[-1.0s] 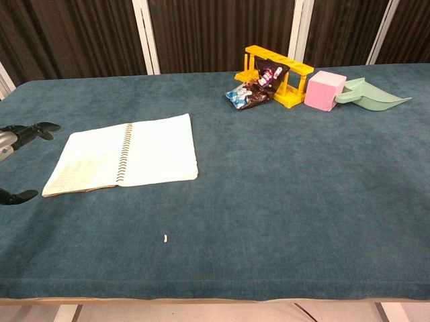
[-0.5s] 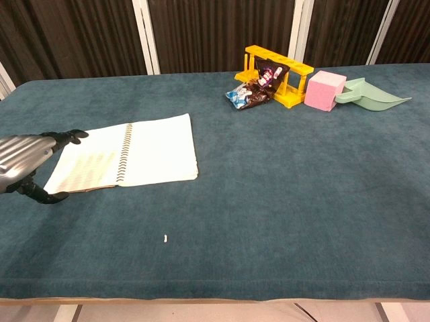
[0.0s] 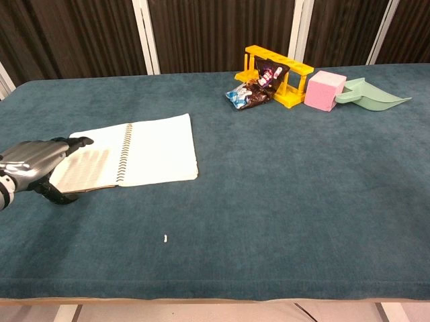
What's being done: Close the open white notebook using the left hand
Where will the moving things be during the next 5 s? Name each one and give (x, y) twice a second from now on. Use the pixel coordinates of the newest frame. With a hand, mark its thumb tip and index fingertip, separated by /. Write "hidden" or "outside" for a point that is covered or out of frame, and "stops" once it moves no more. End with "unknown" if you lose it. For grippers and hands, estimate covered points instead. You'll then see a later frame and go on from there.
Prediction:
white spiral notebook with tan cover: (125, 154) (123, 151) (126, 146) (130, 141) (142, 142) (152, 146) (158, 144) (163, 144) stops
left robot hand: (78, 197)/(93, 142) (75, 188)/(89, 138) (77, 166)/(92, 134) (82, 142)/(90, 137) (96, 134)/(102, 135) (122, 138)/(132, 135) (165, 138)/(184, 126) (201, 147)/(224, 130) (195, 131)/(213, 105) (124, 83)/(132, 49) (134, 114)/(139, 105)

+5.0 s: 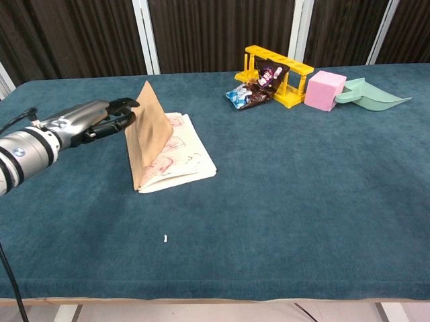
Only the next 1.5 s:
white spiral notebook with tan cover: (165, 145) (169, 152) stops
left robot hand: (134, 114)/(139, 105) (169, 139)/(171, 126) (178, 152)/(177, 137) (161, 121)/(163, 105)

